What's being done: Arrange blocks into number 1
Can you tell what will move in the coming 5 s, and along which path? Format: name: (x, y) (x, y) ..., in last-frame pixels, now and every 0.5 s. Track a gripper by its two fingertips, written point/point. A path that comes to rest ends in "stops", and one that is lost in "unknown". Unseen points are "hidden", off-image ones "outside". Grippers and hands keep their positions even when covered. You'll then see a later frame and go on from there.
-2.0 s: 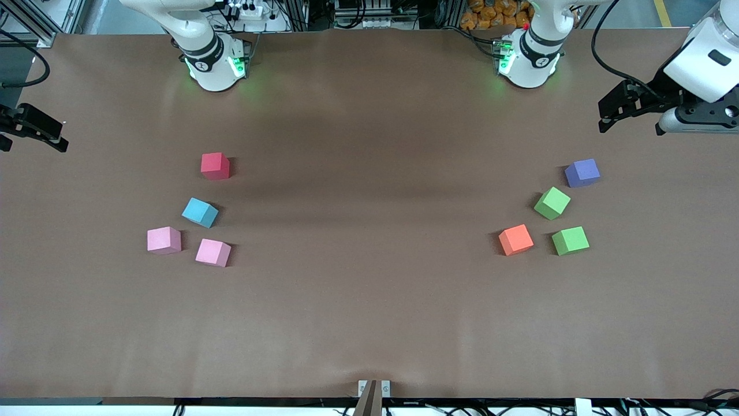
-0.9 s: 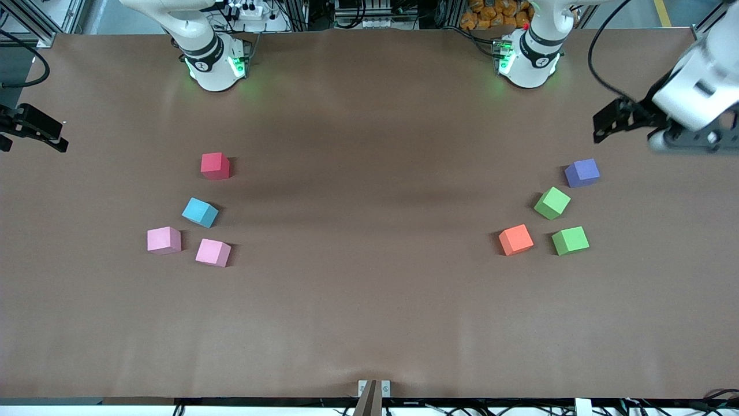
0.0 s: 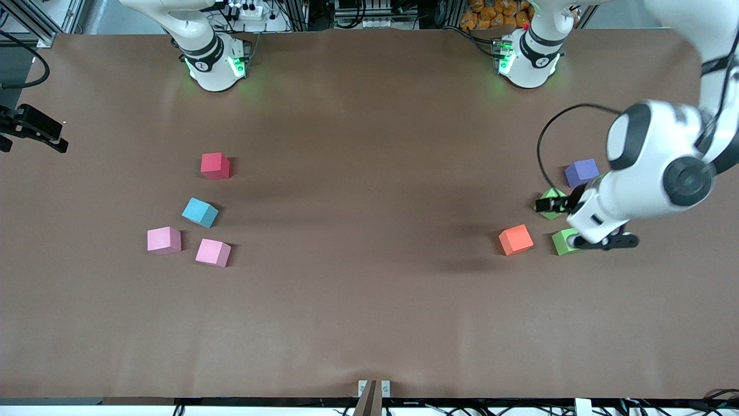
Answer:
robot's left gripper: (540, 209)/(576, 208) (526, 230)/(559, 227) (512, 241)/(543, 234) (504, 242)/(533, 234) stops
robot's right gripper: (14, 148)/(65, 149) (23, 155)/(73, 155) (31, 172)/(80, 172) (56, 196)/(102, 195) (118, 235)/(155, 235) (133, 240)/(167, 245) (143, 249)/(175, 256) (160, 244)/(190, 251) (182, 236)/(212, 242) (188, 238)/(217, 245) (193, 240)/(220, 247)

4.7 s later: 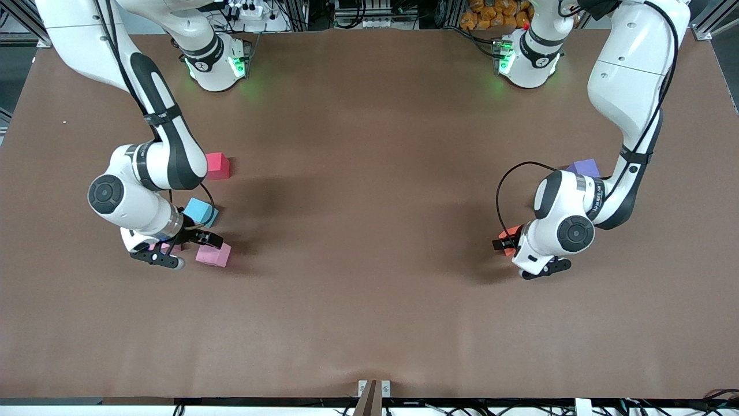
pink cube: (212, 253) (212, 253) (212, 253) (212, 253) (213, 254) (214, 256) (214, 259) (215, 260) (248, 245) (310, 212) (333, 185)
orange cube: (516, 240) (516, 240) (516, 240) (516, 240) (516, 240) (512, 241) (505, 242) (499, 243) stops
robot's left gripper: (499, 243)/(528, 235) (499, 243)/(528, 235) (499, 243)/(528, 235) (499, 243)/(527, 235) (513, 246)/(543, 237) (553, 234)/(586, 226) (523, 231)/(555, 225) (524, 241)/(557, 234) (509, 251)/(540, 239) (494, 256)/(521, 241) (488, 255)/(514, 240)
robot's right gripper: (190, 239)/(219, 246) (197, 240)/(224, 248) (196, 243)/(222, 251) (199, 244)/(225, 252) (204, 246)/(227, 253) (206, 248)/(224, 254) (206, 250)/(224, 255) (206, 255)/(226, 260) (239, 240)/(260, 243) (309, 204)/(330, 206) (325, 179)/(345, 179)

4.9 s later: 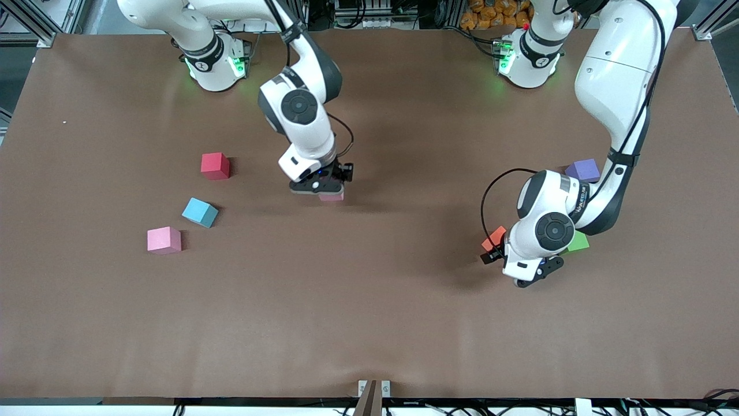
pink cube: (331, 188) (343, 171) (355, 153) (357, 150) (358, 149) (358, 148) (359, 147) (359, 147) (359, 147) (359, 147) hidden
orange cube: (499, 243) (499, 243) (499, 243) (492, 241) (485, 240) (477, 239) (470, 237) (465, 234) (439, 219) (396, 194) (372, 174)
robot's left gripper: (488, 256)/(515, 241) (485, 252)/(511, 237) (483, 252)/(509, 237) (485, 250)/(507, 238) (487, 249)/(504, 240) (487, 249)/(504, 240) (462, 244)/(480, 236) (455, 241)/(473, 233) (415, 218)/(434, 214) (375, 190)/(394, 187) (355, 169)/(373, 168)
robot's right gripper: (322, 183)/(342, 184) (350, 152)/(369, 152) (347, 148)/(366, 149) (352, 141)/(370, 142) (349, 143)/(367, 144) (348, 142)/(370, 143) (348, 141)/(376, 142) (308, 143)/(341, 146) (262, 169)/(298, 170) (199, 183)/(236, 186) (192, 172)/(224, 179)

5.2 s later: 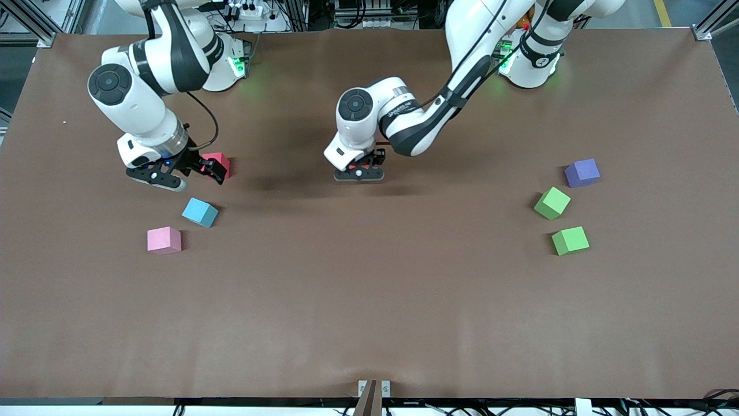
robot's left gripper: (349, 166)/(368, 166) (345, 164)/(363, 164) (348, 169)/(366, 168) (347, 165)/(365, 165) (348, 163)/(366, 163) (347, 161)/(371, 161) (344, 160)/(372, 158) (367, 181)/(398, 173) (429, 213)/(457, 197) (485, 217)/(512, 196) (543, 228)/(571, 210)
robot's right gripper: (189, 174)/(220, 182) (179, 176)/(207, 185) (176, 182)/(202, 193) (180, 187)/(204, 198) (180, 193)/(204, 205) (172, 206)/(197, 217) (179, 206)/(203, 217) (182, 205)/(206, 217) (188, 206)/(212, 217) stops

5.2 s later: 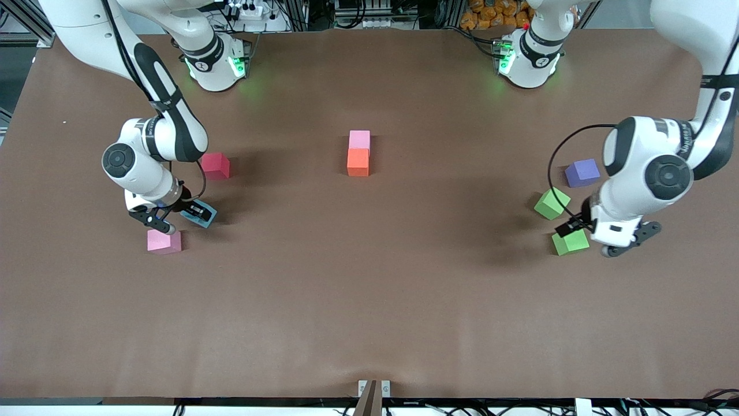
light blue cube: (199, 213) (235, 210) (271, 207) (307, 205) (341, 205) (352, 198) (358, 187) stops
green cube: (570, 240) (570, 240) (570, 240) (570, 240) (569, 241) (567, 243) (566, 246) (531, 241) (501, 236) (487, 233) (472, 231)
robot's left gripper: (562, 232)/(591, 215) (573, 241)/(600, 229) (566, 250)/(592, 238) (564, 251)/(589, 239) (556, 250)/(580, 239) (559, 249)/(576, 241) (558, 253)/(575, 246) (524, 247)/(542, 241) (490, 240)/(508, 233) (481, 238)/(499, 231) (463, 234)/(481, 227)
robot's right gripper: (190, 210)/(207, 218) (193, 219)/(210, 226) (245, 212)/(265, 213) (295, 205)/(316, 203) (332, 205)/(352, 203) (341, 198)/(360, 197) (347, 187)/(367, 186) (351, 183)/(370, 182) (349, 183)/(368, 182) (344, 182)/(371, 181) (334, 183)/(365, 182)

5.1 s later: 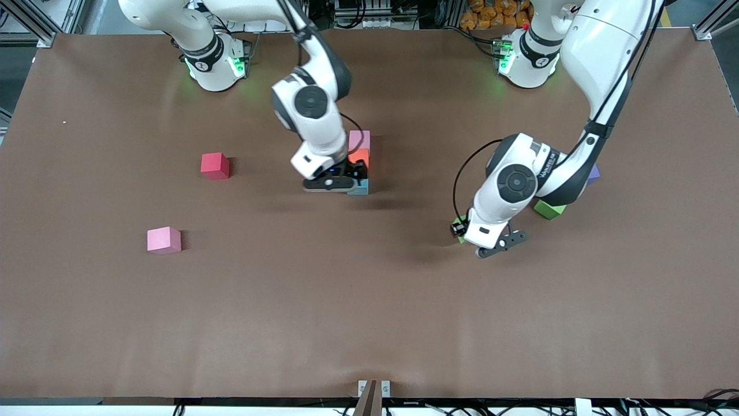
green cube: (469, 230) (435, 220) (395, 209) (383, 210) (370, 210) (362, 207) stops
robot's left gripper: (458, 233)/(476, 226) (428, 224)/(447, 218) (373, 212)/(392, 209) (363, 218)/(382, 216) (356, 216)/(375, 214) (350, 209)/(369, 208) (347, 207)/(366, 206) (345, 206)/(364, 206) (345, 206)/(364, 205) (338, 204)/(368, 203) (339, 205)/(370, 202)
robot's right gripper: (326, 184)/(357, 183) (258, 199)/(290, 198) (186, 216)/(219, 213) (172, 211)/(204, 200) (191, 192)/(219, 180) (187, 177)/(213, 169) (197, 174)/(223, 168) (200, 170)/(226, 165) (203, 169)/(230, 165) stops

